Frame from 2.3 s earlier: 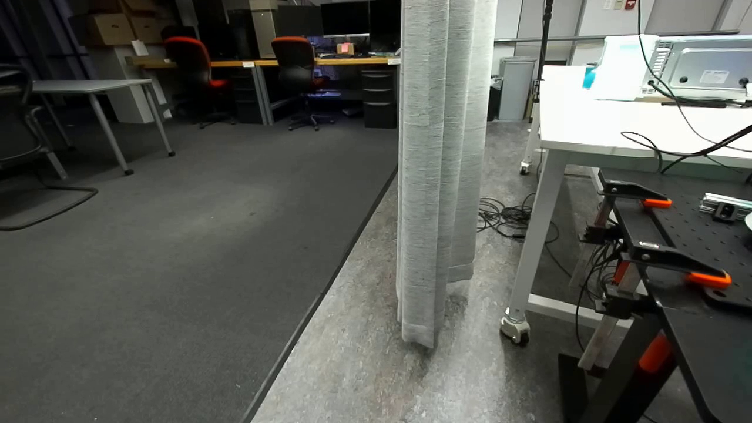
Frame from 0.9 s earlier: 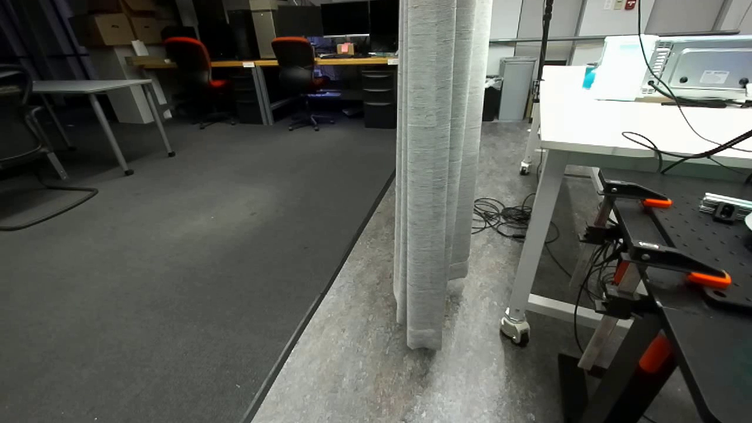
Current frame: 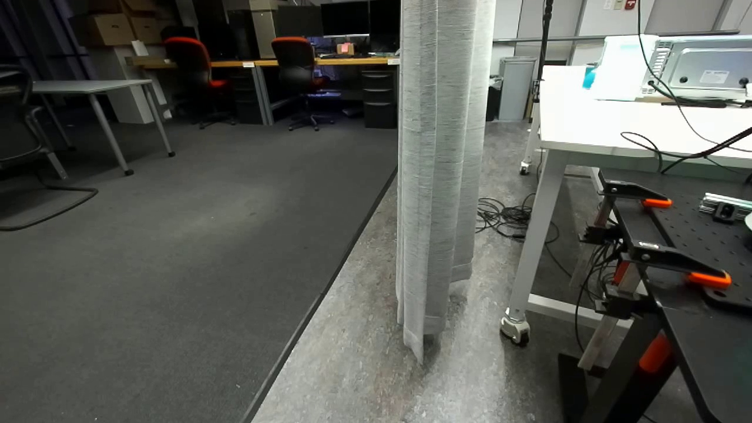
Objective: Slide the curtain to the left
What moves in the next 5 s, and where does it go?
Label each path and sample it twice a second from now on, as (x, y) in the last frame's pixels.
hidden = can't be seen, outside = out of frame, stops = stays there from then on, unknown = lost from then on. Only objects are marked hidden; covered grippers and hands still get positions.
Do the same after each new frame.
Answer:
light grey curtain: (442, 157) (440, 170) (489, 180) (543, 192) (585, 207) (584, 203) (589, 200) (593, 200) (590, 200) stops

